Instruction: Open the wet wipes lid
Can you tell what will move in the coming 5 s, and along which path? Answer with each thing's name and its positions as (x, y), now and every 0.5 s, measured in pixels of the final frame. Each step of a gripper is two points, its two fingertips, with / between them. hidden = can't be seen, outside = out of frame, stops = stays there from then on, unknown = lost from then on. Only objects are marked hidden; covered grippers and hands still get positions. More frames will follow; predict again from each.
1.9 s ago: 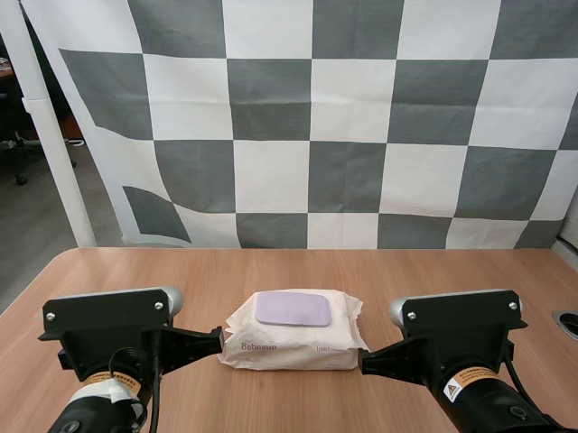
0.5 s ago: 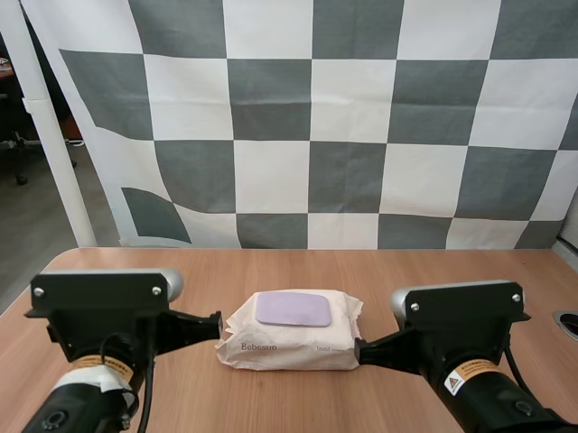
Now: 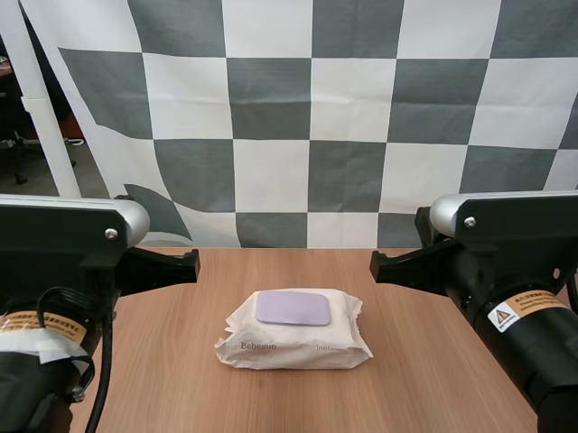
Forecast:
wet wipes pack with purple lid: (294, 330) (294, 330) (294, 330) (294, 330) (294, 330) (294, 330) (303, 327) (310, 327) stops
robot's left gripper: (129, 207)/(129, 207) (141, 234)/(141, 234) (178, 257)/(178, 257) (180, 288)/(218, 320) (205, 320)/(239, 352) (238, 345)/(268, 375) (267, 338)/(274, 347) (281, 337)/(284, 342) (283, 332)/(285, 336) stops
robot's right gripper: (427, 216)/(427, 216) (425, 228)/(425, 228) (389, 249)/(389, 249) (379, 265)/(423, 235) (374, 262)/(415, 231) (371, 261)/(411, 228) (351, 282)/(388, 248) (332, 303)/(355, 263) (329, 317)/(343, 276) (325, 323)/(338, 283) (325, 319)/(336, 286)

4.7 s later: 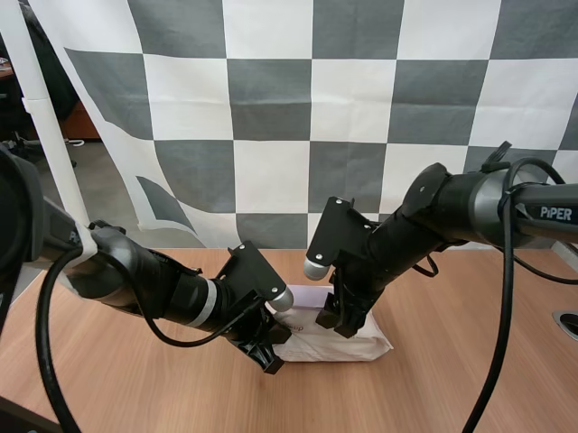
robot's left gripper: (284, 333)/(286, 336) (286, 334)/(288, 337) (285, 335)/(287, 338) (287, 337)/(289, 340) (288, 340)/(289, 342) (288, 342)/(289, 344) (285, 340)/(286, 341) (269, 322)/(288, 356) (255, 265)/(272, 310) (265, 219)/(265, 220) (224, 226)/(224, 226)
robot's right gripper: (324, 321)/(337, 282) (325, 314)/(333, 293) (325, 305)/(328, 297) (321, 290)/(321, 288) (316, 273)/(316, 272) (310, 278)/(311, 277) (312, 280)/(312, 280) (337, 230)/(337, 230) (384, 200)/(384, 200) (423, 158)/(423, 158) (449, 190)/(449, 190)

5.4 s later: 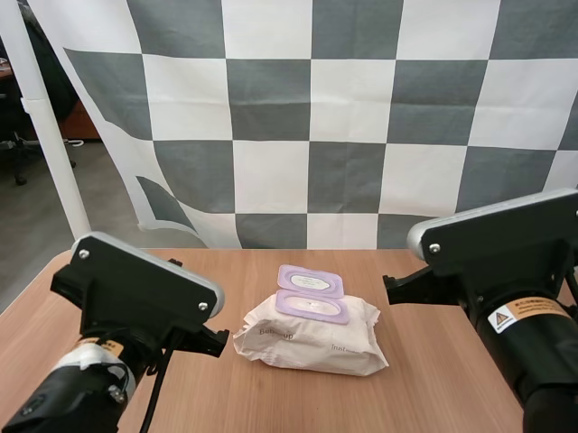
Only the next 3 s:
robot's left gripper: (176, 272)/(176, 272) (146, 274)/(146, 274) (168, 306)/(169, 306) (176, 306)/(177, 306) (187, 306)/(187, 306) (185, 307)/(185, 307) (164, 308)/(164, 308)
robot's right gripper: (449, 228)/(449, 228) (443, 276)/(443, 276) (427, 325)/(427, 325) (413, 323)/(413, 323) (400, 322)/(400, 322) stops

